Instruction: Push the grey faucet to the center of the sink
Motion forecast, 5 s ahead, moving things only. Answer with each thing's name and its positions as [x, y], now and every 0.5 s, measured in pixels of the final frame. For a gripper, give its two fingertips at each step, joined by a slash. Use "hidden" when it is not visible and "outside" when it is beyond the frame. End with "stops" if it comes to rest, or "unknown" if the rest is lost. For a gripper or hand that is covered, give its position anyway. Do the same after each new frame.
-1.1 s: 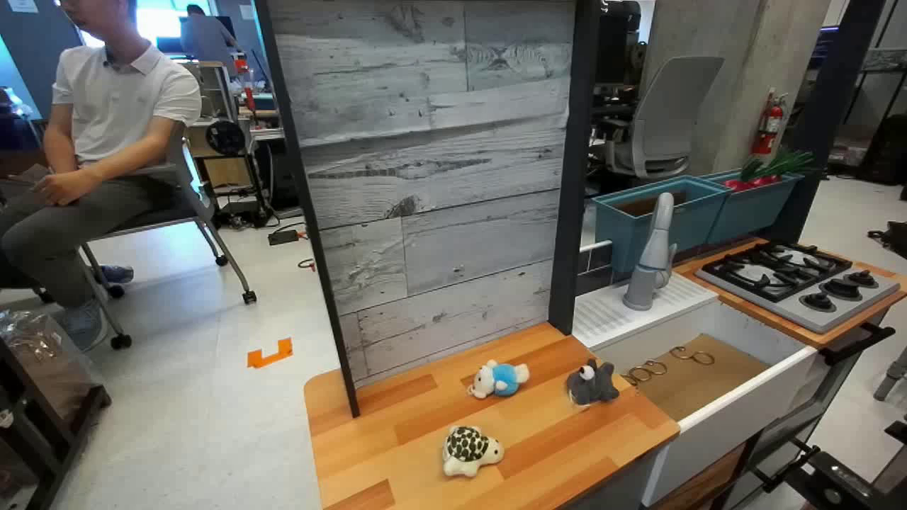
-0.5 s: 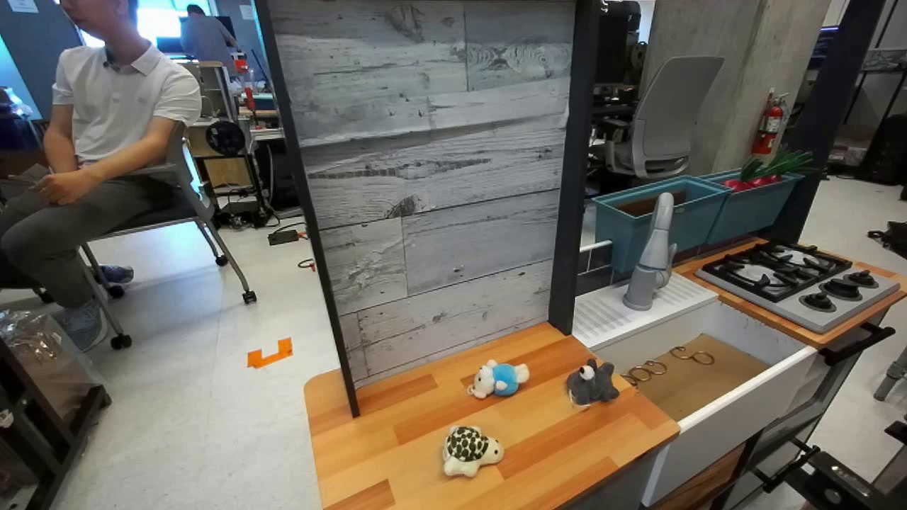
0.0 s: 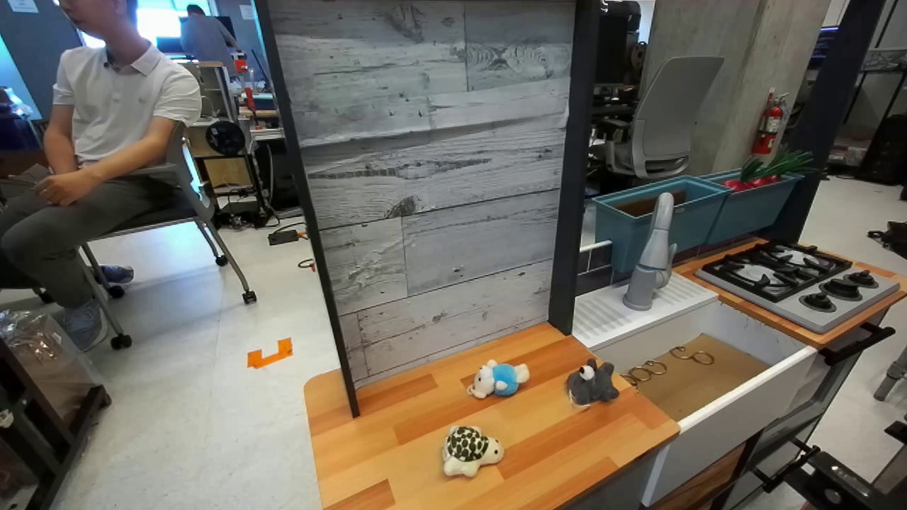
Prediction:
gripper: outside outside outside outside/[895, 230] [834, 243]/[783, 269] [743, 248]/[682, 253] [702, 244]/[641, 241] [690, 261]/[629, 254] [701, 266]/[640, 259] [726, 271]/[662, 267] [761, 260]/[694, 263]

